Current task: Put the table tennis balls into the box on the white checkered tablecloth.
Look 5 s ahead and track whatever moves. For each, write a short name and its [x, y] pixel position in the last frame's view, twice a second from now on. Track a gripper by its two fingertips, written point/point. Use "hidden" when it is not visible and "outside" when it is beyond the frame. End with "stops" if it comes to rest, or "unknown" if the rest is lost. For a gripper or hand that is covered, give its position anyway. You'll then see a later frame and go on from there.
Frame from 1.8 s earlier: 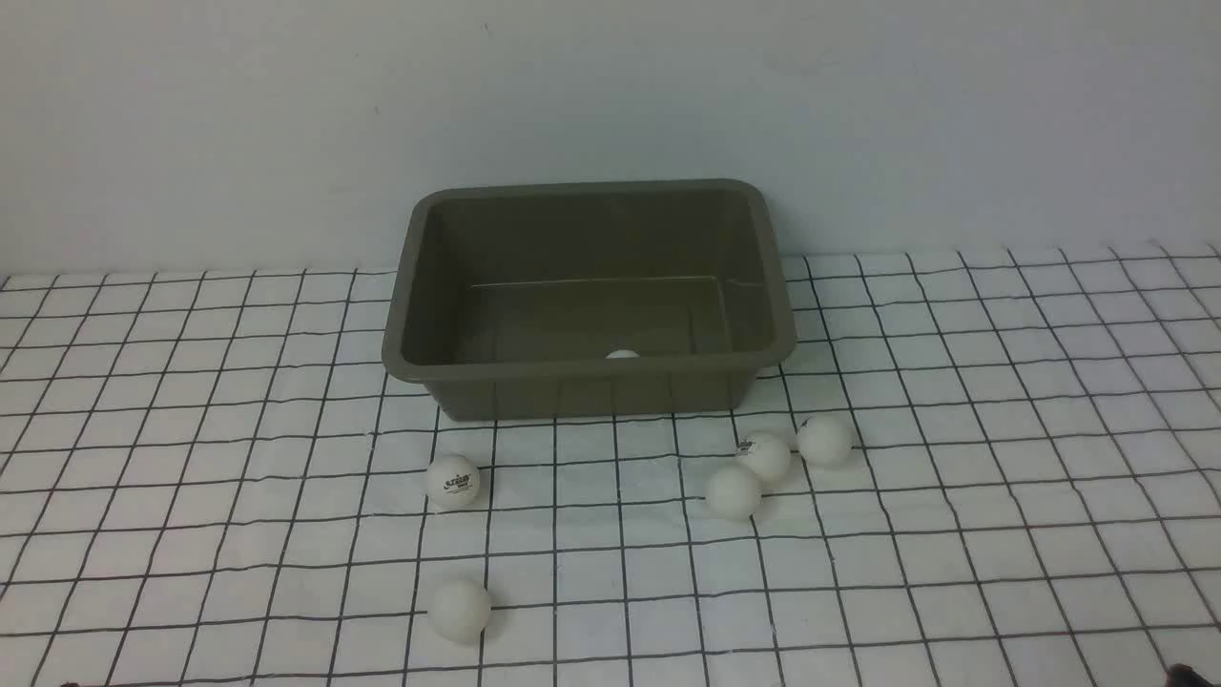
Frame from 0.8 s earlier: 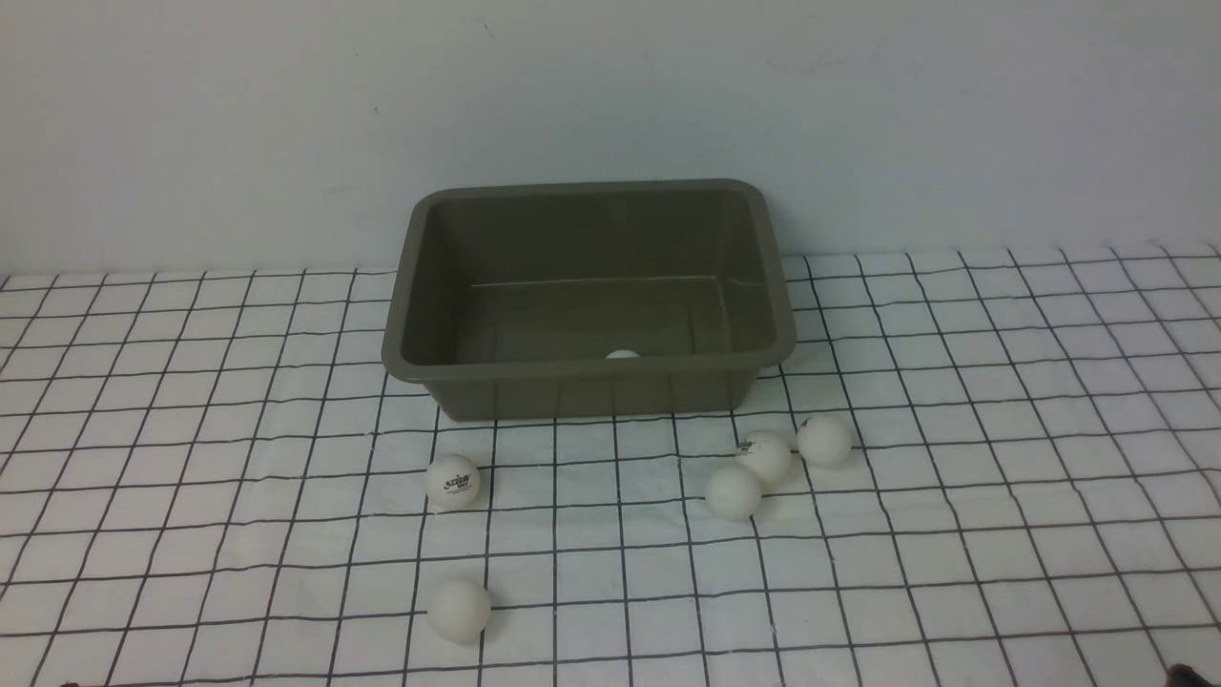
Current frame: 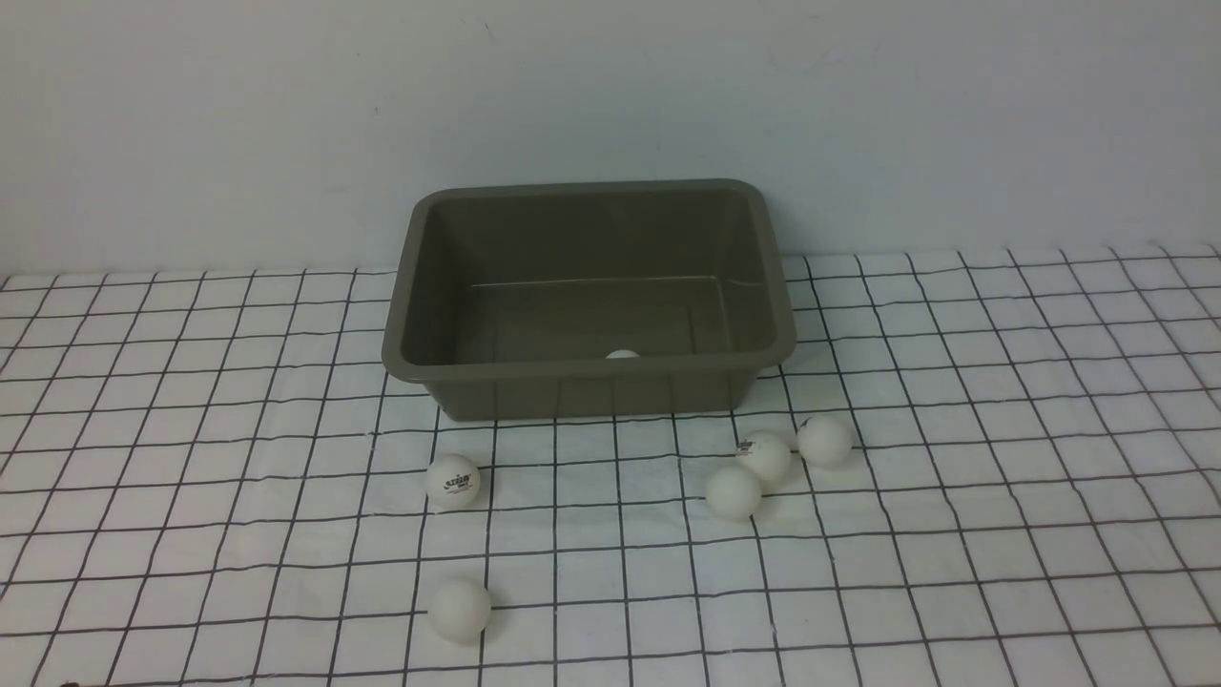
robot's left gripper: outside outside outside [54, 656]/[99, 626] [73, 655]/[123, 633] [87, 617]/[151, 612] [145, 628]/[219, 656] [298, 635]/[350, 661] [343, 568]/[391, 582] [387, 586]/[435, 611] [346, 555]/[408, 572]
robot's right gripper: outside outside outside outside [1177, 624]/outside [1145, 635]/outside [1090, 590]/[1158, 528] [1088, 578]/[1155, 516] stops

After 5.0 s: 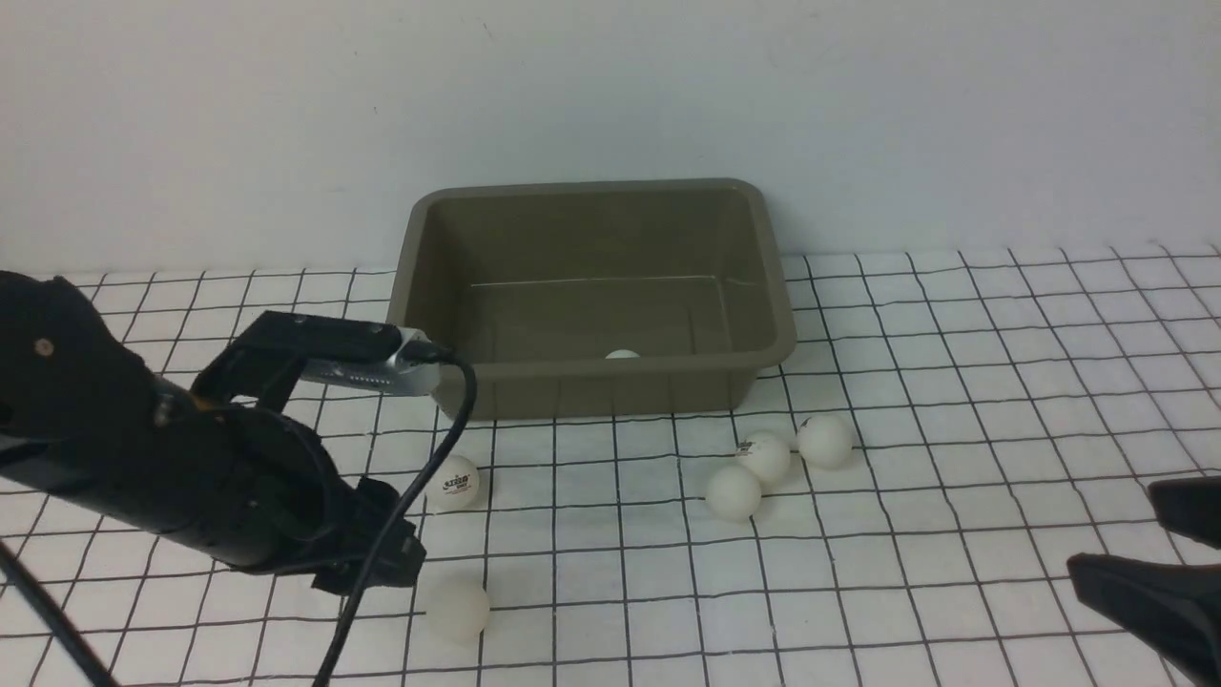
white table tennis ball: [458, 609] [458, 609] hidden hidden hidden [578, 351] [561, 311] [547, 280] stops
white table tennis ball: [622, 370] [622, 370] [622, 370] [622, 370] [622, 370] [622, 370] [641, 370] [649, 370] [617, 370] [601, 370] [595, 370]
robot's left gripper: [346, 555]/[408, 572] [419, 596]/[477, 609] [451, 588]/[508, 599] [457, 596]/[503, 604] [477, 293]/[522, 311] [476, 244]/[536, 263] [243, 134]/[297, 151] [267, 314]/[318, 325] [375, 447]/[433, 470] [410, 464]/[477, 490] [440, 483]/[484, 496]
robot's right gripper: [1084, 572]/[1151, 511] [1085, 557]/[1154, 497] [1086, 556]/[1154, 495] [1086, 558]/[1154, 498] [1082, 587]/[1148, 525] [1076, 601]/[1138, 536] [1066, 599]/[1127, 533] [1063, 601]/[1124, 535] [1063, 609]/[1122, 541] stops

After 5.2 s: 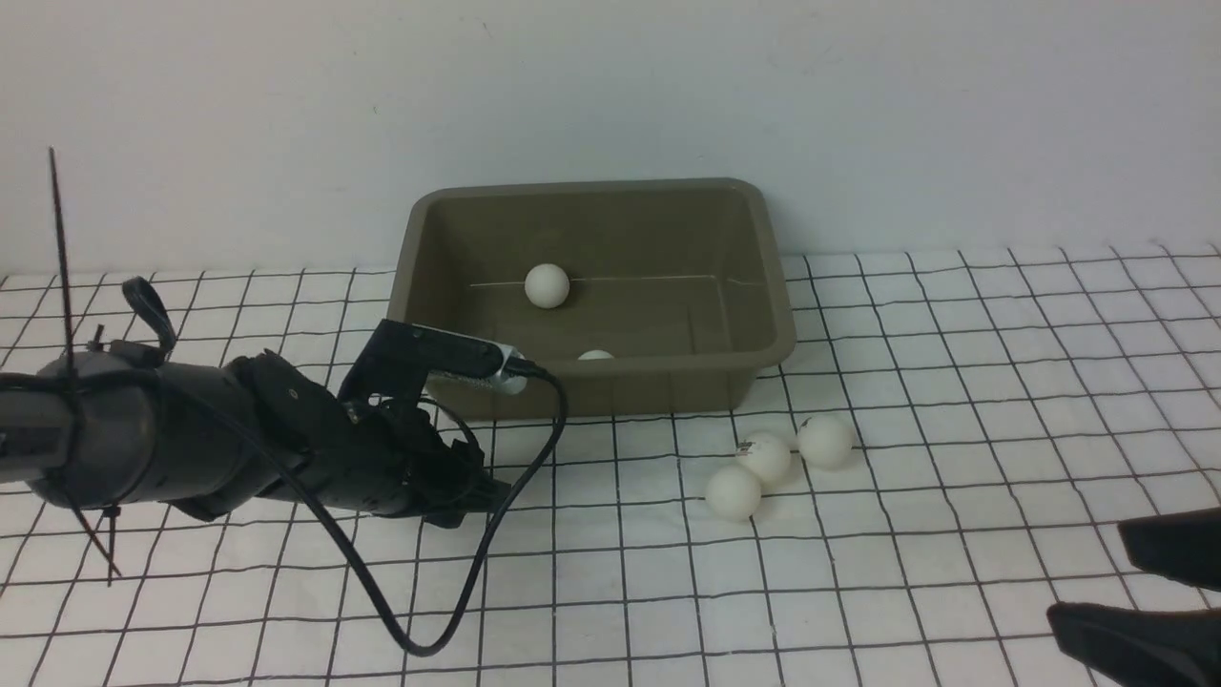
white table tennis ball: hidden [496, 240] hidden [560, 328] [593, 315] [622, 309] [638, 307] [633, 309] [617, 309] stops
white table tennis ball: [824, 439] [824, 439] [824, 439] [824, 439] [824, 439] [824, 439] [824, 439] [824, 439] hidden hidden [681, 263]
robot's left gripper: [449, 475]/[491, 487] [491, 244]/[533, 270] [469, 191]/[521, 213] [259, 331]/[286, 342] [202, 258]/[280, 287] [208, 169]/[286, 213] [226, 210]/[303, 251] stops
robot's right gripper: [1063, 619]/[1121, 550] [1061, 628]/[1118, 557] [1064, 592]/[1123, 519] [1049, 524]/[1113, 460] [958, 405]/[1012, 358] [870, 441]/[914, 396] [815, 439]/[856, 402] [809, 450]/[851, 418] [811, 456]/[841, 435] [835, 382]/[866, 357] [740, 301]/[769, 272]

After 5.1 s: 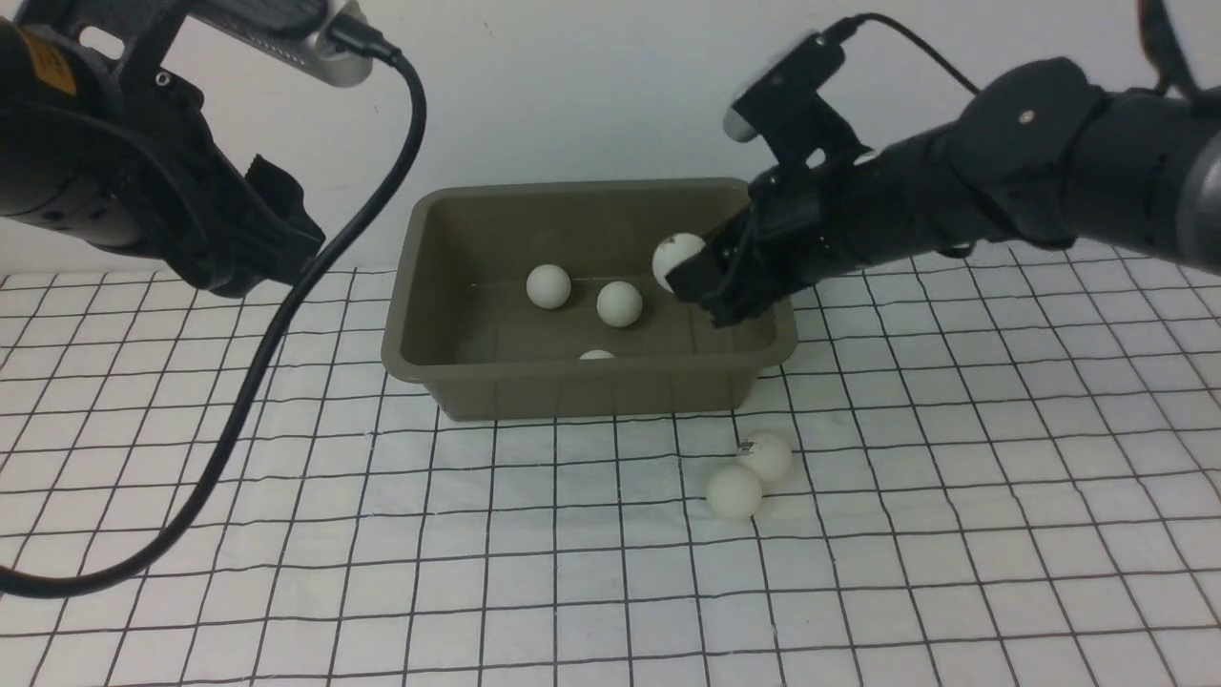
white table tennis ball: [681, 263] [667, 302] [660, 350] [654, 371] [649, 370] [647, 370] [647, 370] [647, 370] hidden hidden [649, 372]
white table tennis ball: [765, 456] [765, 456] [765, 456] [765, 456] [765, 456] hidden hidden [756, 279] [735, 310] [709, 335] [706, 293]
robot's left gripper: [227, 206]/[304, 248] [227, 207]/[304, 248] [231, 194]/[308, 235] [231, 194]/[308, 235] [231, 193]/[308, 235] [231, 192]/[309, 233] [231, 192]/[309, 233] [232, 188]/[310, 229] [237, 173]/[314, 214] stops
robot's right gripper: [692, 286]/[720, 257] [726, 217]/[764, 175] [887, 321]/[920, 278] [822, 414]/[865, 380] [768, 451]/[818, 426] [746, 451]/[796, 433] [752, 446]/[787, 434] [867, 349]/[906, 337] [685, 231]/[719, 213] [685, 229]/[724, 201] [875, 246]/[917, 211]

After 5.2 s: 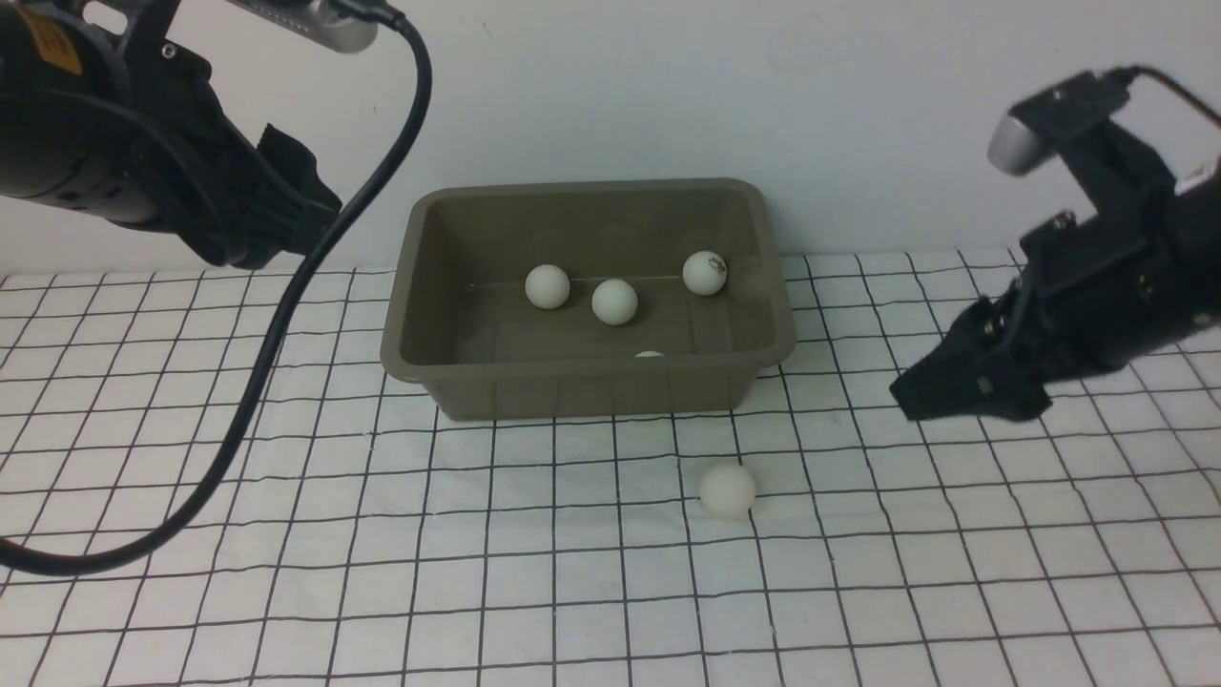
white table tennis ball: [649, 372] [632, 371] [616, 370] [624, 370] [631, 370] [634, 370] [614, 371] hidden hidden hidden [584, 372]
white table tennis ball: [729, 490] [729, 490] [729, 490] [771, 445] [812, 399] [778, 306] [716, 315] hidden hidden hidden hidden
robot's left gripper: [245, 176]/[323, 215] [255, 179]/[333, 216] [256, 178]/[334, 215] [256, 178]/[334, 215] [256, 178]/[334, 215] [259, 165]/[337, 202] [259, 165]/[337, 202] [260, 166]/[338, 202] [262, 153]/[340, 190] [262, 153]/[340, 189] [264, 132]/[344, 169]
robot's right gripper: [903, 364]/[944, 328] [754, 476]/[802, 446] [733, 504]/[783, 479] [705, 498]/[748, 479] [794, 455]/[835, 437] [770, 308]/[811, 282] [650, 292]/[685, 269] [776, 95]/[836, 57] outside outside [1166, 488]/outside

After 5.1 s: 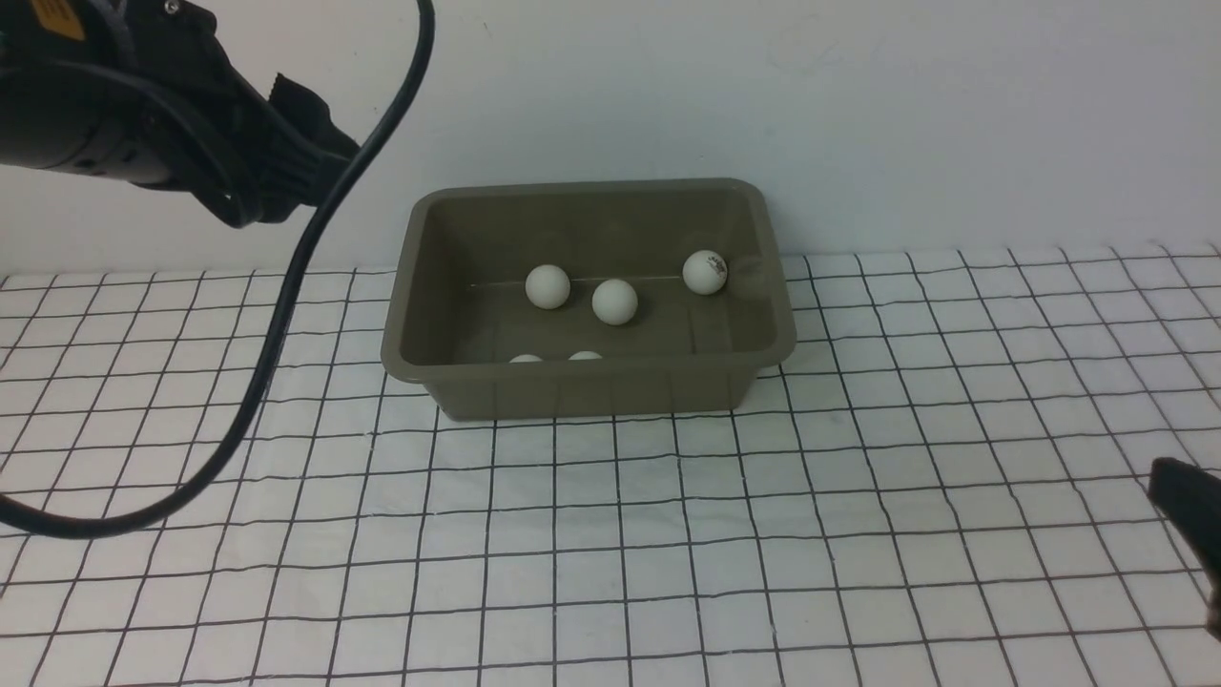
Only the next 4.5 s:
robot's left gripper: [265, 125]/[345, 161] [265, 127]/[345, 163] [278, 135]/[357, 168] [292, 149]/[370, 179] [292, 149]/[370, 179] [351, 148]/[429, 162] [388, 127]/[464, 138] outside/[386, 28] outside outside
robot's right gripper: [1171, 480]/outside [1158, 506]/outside outside outside outside stops

